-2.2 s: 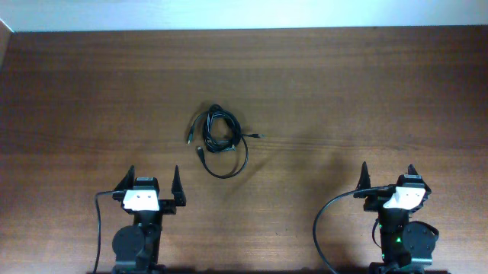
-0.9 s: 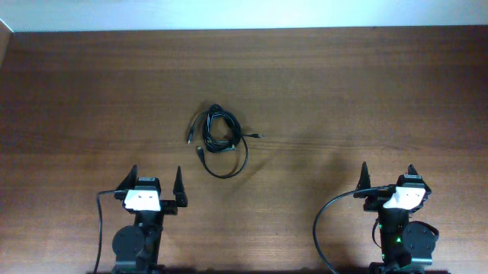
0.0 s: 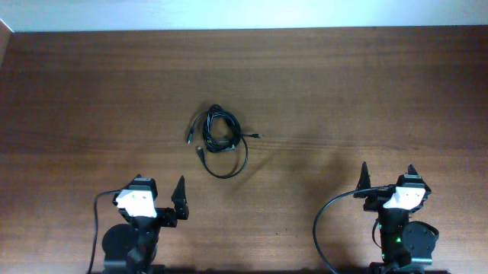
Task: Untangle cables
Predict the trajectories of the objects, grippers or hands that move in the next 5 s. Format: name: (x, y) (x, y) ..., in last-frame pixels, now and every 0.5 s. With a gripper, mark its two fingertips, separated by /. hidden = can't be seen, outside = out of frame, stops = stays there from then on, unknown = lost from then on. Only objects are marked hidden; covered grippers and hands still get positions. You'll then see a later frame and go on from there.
black cable with slim plug: (222, 135) (222, 135) (222, 135) (222, 135) (222, 135) (222, 135) (222, 135) (222, 135) (221, 141) (234, 169) (254, 193)
black USB cable: (220, 132) (220, 132) (220, 132) (220, 132) (220, 132) (220, 132) (220, 132) (220, 132) (220, 138) (233, 167) (254, 191)
black cable with wide plug: (222, 142) (222, 142) (222, 142) (222, 142) (222, 142) (222, 142) (222, 142) (222, 142) (221, 148) (233, 176) (251, 201)
robot's left gripper: (142, 174)/(182, 175) (157, 188)/(195, 190) (170, 195)/(205, 191) (158, 198)/(194, 188) (141, 151)/(178, 136) (130, 159)/(173, 145) (138, 153)/(179, 138) (182, 136)/(217, 125) (204, 141)/(215, 137) (218, 182)/(221, 181) (234, 187)/(237, 187)

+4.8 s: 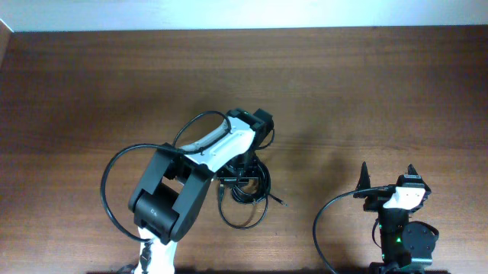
black cable with slim plug: (249, 186) (262, 204) (262, 203) (262, 203) (262, 203) (247, 200) (245, 214) (245, 214) (253, 205) (262, 196) (263, 188)
black USB cable: (249, 184) (263, 202) (263, 200) (263, 200) (263, 200) (247, 198) (245, 212) (245, 212) (253, 203) (262, 194) (263, 186)
black cable with wide plug: (246, 193) (257, 212) (257, 210) (257, 210) (257, 210) (245, 207) (244, 218) (244, 218) (254, 209) (264, 200) (265, 191)
robot's left gripper: (232, 187)/(235, 187) (229, 196)/(262, 208) (138, 133)/(191, 134) (142, 192)/(186, 184) (149, 187)/(192, 180) (157, 185)/(199, 178) (193, 175)/(215, 179) (231, 193)/(231, 193) (219, 159)/(219, 159) (229, 178)/(229, 178) (210, 165)/(210, 165)
robot's right gripper: (365, 164)/(408, 166) (365, 164)/(408, 166) (365, 163)/(408, 166) (313, 202)/(322, 188) (307, 207)/(327, 211) (270, 196)/(270, 196) (298, 164)/(330, 165) (327, 199)/(361, 191) (309, 187)/(333, 184) (270, 175)/(270, 174) (315, 208)/(317, 204)

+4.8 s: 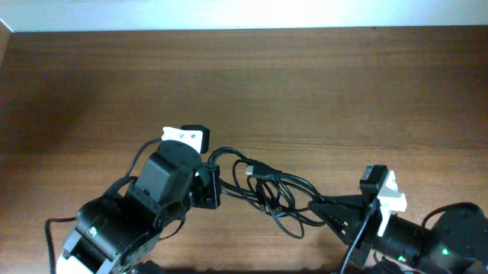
black cable with slim plug: (267, 190) (257, 185) (256, 189) (255, 196) (253, 198) (251, 193) (250, 185) (250, 178) stops
black USB cable: (267, 189) (256, 183) (255, 187) (254, 194) (252, 196) (249, 191) (247, 185) (247, 178) (247, 178) (246, 177) (243, 172)
black cable with wide plug: (270, 194) (258, 186) (256, 189) (255, 196) (253, 197) (253, 191) (257, 186) (257, 180) (257, 180) (255, 179) (247, 167)
robot's left gripper: (215, 169)/(215, 169) (216, 159)/(216, 159) (234, 173)/(234, 173) (216, 172)/(216, 172) (239, 181)/(239, 181) (188, 171)/(188, 171) (164, 170)/(183, 161) (162, 174)/(204, 154) (178, 172)/(213, 152) (203, 172)/(203, 172) (219, 120)/(219, 120)
robot's right gripper: (311, 200)/(311, 199) (302, 210)/(317, 194) (273, 184)/(283, 176) (302, 200)/(314, 188) (259, 211)/(264, 205) (314, 182)/(314, 181) (341, 183)/(367, 182) (336, 190)/(373, 189) (335, 194)/(374, 193) (335, 194)/(374, 193) (323, 199)/(356, 195)

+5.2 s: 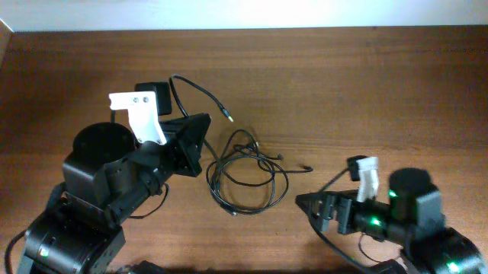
black cable with slim plug: (247, 177) (246, 176) (246, 174) (294, 136) (343, 99) (415, 62) (446, 95) (471, 122) stops
black USB cable: (240, 167) (238, 165) (236, 167) (245, 173) (253, 179) (256, 180) (256, 180) (256, 180) (256, 182) (256, 186) (300, 148)
black cable with wide plug: (241, 156) (238, 154) (235, 158) (249, 167) (263, 175) (267, 183) (267, 183) (267, 183) (267, 185) (268, 192) (302, 158)
robot's left gripper: (207, 117)/(207, 117) (199, 109)/(199, 109) (170, 118)/(170, 118) (222, 127)/(222, 127) (217, 138)/(255, 129) (215, 140)/(254, 131) (215, 140)/(254, 131) (215, 140)/(254, 131) (198, 146)/(238, 140) (140, 166)/(179, 145) (140, 166)/(179, 145)
robot's right gripper: (298, 200)/(324, 197) (247, 210)/(273, 183) (258, 159)/(258, 159) (282, 172)/(282, 172) (368, 97)/(368, 96) outside outside outside (313, 135)/(342, 127) (271, 173)/(271, 173) (292, 123)/(292, 123)

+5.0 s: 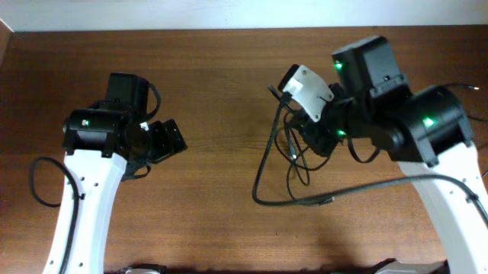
black USB cable: (300, 148) (281, 145) (282, 145) (284, 144) (295, 151) (303, 156) (331, 119) (362, 92) (418, 79) (389, 74) (398, 75)
black cable with wide plug: (302, 158) (279, 152) (279, 156) (280, 160) (289, 167) (300, 171) (323, 138) (319, 134) stops
robot's left gripper: (140, 166)/(179, 145) (139, 157)/(178, 136) (212, 138)/(247, 130) (260, 147)/(290, 152) (278, 149)/(302, 160) (235, 164)/(235, 164) (222, 158)/(260, 152) (239, 172)/(274, 173) stops
robot's right gripper: (292, 123)/(292, 123) (283, 118)/(283, 118) (280, 100)/(280, 100) (281, 105)/(281, 105) (292, 104)/(292, 104) (305, 93)/(305, 93) (331, 6)/(331, 5) outside outside (398, 50)/(436, 53) (357, 73)/(393, 90)

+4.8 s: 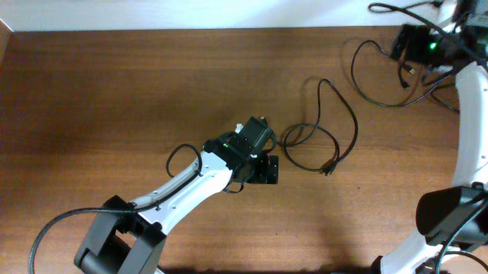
black cable with wide plug: (319, 134) (319, 134) (319, 134) (319, 134) (321, 137) (334, 154) (406, 183) (418, 196) stops
robot's right gripper: (394, 43)/(434, 53) (301, 82)/(338, 93) (294, 116)/(324, 136) (279, 125)/(305, 142) (291, 130)/(310, 140) (312, 141)/(312, 141) (434, 161)/(434, 161) (425, 129)/(455, 162) (441, 131)/(486, 162) (406, 236)/(467, 232) (423, 257)/outside

